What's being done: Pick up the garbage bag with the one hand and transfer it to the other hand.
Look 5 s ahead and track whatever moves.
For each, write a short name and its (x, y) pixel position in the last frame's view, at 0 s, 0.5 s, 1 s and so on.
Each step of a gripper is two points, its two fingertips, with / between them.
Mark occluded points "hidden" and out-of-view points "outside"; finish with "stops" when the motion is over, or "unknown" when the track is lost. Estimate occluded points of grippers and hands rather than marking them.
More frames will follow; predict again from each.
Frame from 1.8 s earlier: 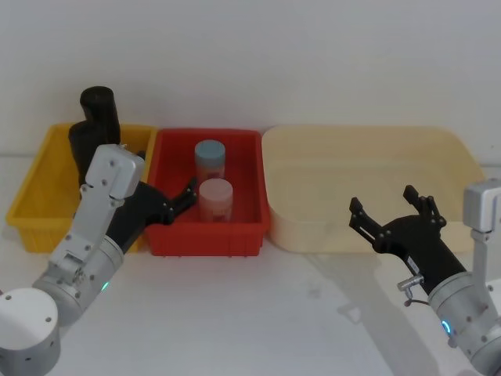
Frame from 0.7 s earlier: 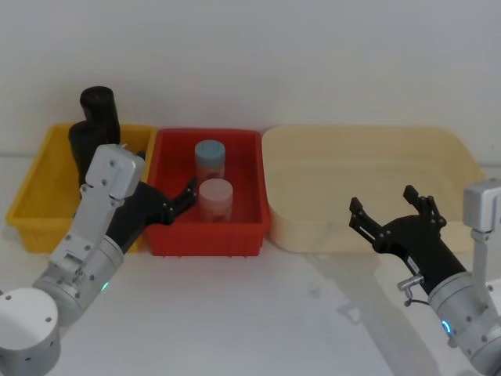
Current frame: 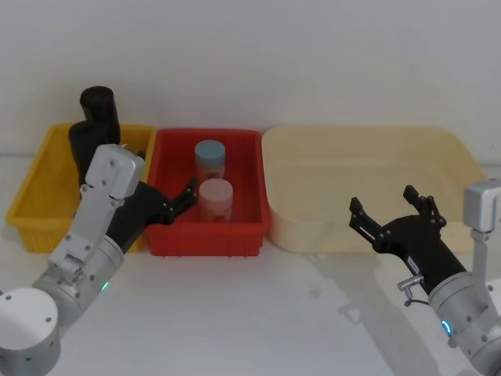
robot's left gripper: (147, 152)/(196, 179) (149, 152)/(198, 179) (134, 130)/(183, 162) (63, 116)/(116, 145) (14, 134)/(67, 159) (22, 146)/(72, 168) (50, 142)/(96, 162) (60, 128)/(105, 146) (73, 124)/(117, 142) (88, 125)/(129, 143) (99, 128)/(125, 139)
robot's right gripper: (353, 202)/(405, 189) (352, 201)/(404, 188) (339, 179)/(387, 164) (297, 154)/(341, 139) (259, 150)/(301, 133) (248, 161)/(289, 141) (241, 168)/(282, 144) (241, 172)/(280, 146) (245, 175)/(283, 150) (242, 174)/(280, 150) (224, 175)/(261, 151)

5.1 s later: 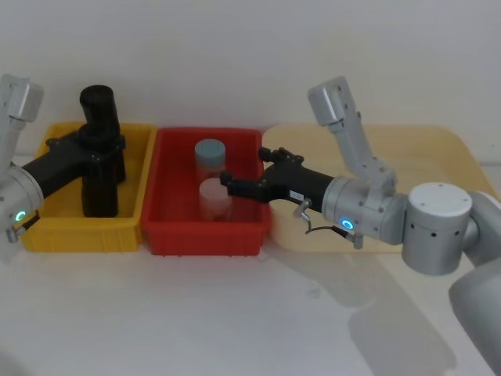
black garbage bag roll: (99, 170) (100, 170) (100, 170) (100, 170) (100, 170) (100, 170) (98, 165) (91, 107) (138, 68) (198, 63) (262, 67)
jar with pink lid: (216, 201) (216, 201) (216, 201) (216, 201) (214, 202) (212, 203) (211, 201) (213, 168) (265, 117) (291, 132) (310, 163)
robot's left gripper: (102, 129)/(124, 138) (105, 131)/(121, 137) (106, 131)/(120, 137) (106, 131)/(120, 137) (106, 131)/(120, 137) (106, 131)/(120, 137) (103, 122)/(118, 128) (96, 59)/(113, 67) (138, 12)/(155, 19) (224, 16)/(239, 23) (312, 21)/(325, 28)
robot's right gripper: (222, 176)/(258, 152) (203, 186)/(237, 163) (193, 194)/(226, 168) (192, 203)/(223, 172) (192, 205)/(220, 176) (196, 202)/(216, 180) (194, 200)/(214, 178) (196, 164)/(218, 140) (247, 106)/(274, 81) (321, 89)/(352, 69) (378, 107)/(409, 94)

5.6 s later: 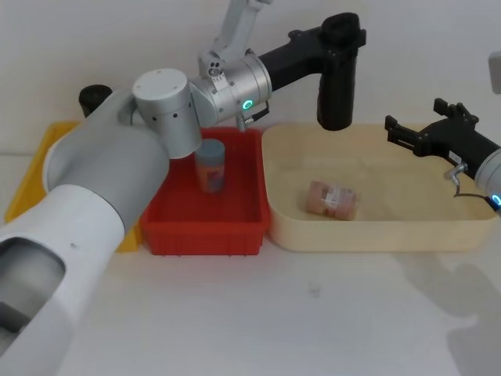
black garbage bag roll: (338, 71) (345, 73) (349, 74) (349, 74) (349, 74) (348, 74) (348, 74) (347, 73) (355, 72) (380, 76) (394, 125)
robot's left gripper: (353, 27)/(366, 34) (362, 29)/(375, 36) (365, 29)/(378, 37) (365, 30)/(379, 37) (365, 29)/(379, 37) (365, 30)/(379, 37) (365, 29)/(379, 37) (364, 28)/(382, 38) (355, 23)/(391, 43) stops
robot's right gripper: (387, 120)/(434, 102) (363, 114)/(409, 89) (336, 113)/(382, 86) (338, 101)/(385, 81) (326, 92)/(372, 74) (317, 83)/(358, 68) (322, 78)/(348, 68) (321, 77)/(346, 68) (330, 73)/(356, 64) (357, 72)/(383, 65) (352, 86)/(388, 75)

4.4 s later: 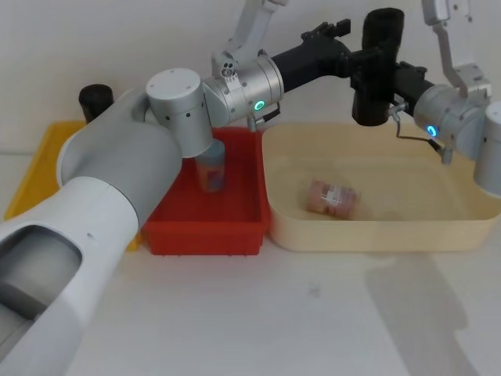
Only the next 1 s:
black garbage bag roll: (377, 67) (391, 116) (405, 165)
robot's right gripper: (354, 70)/(380, 63) (355, 83)/(386, 74) (347, 92)/(393, 77)

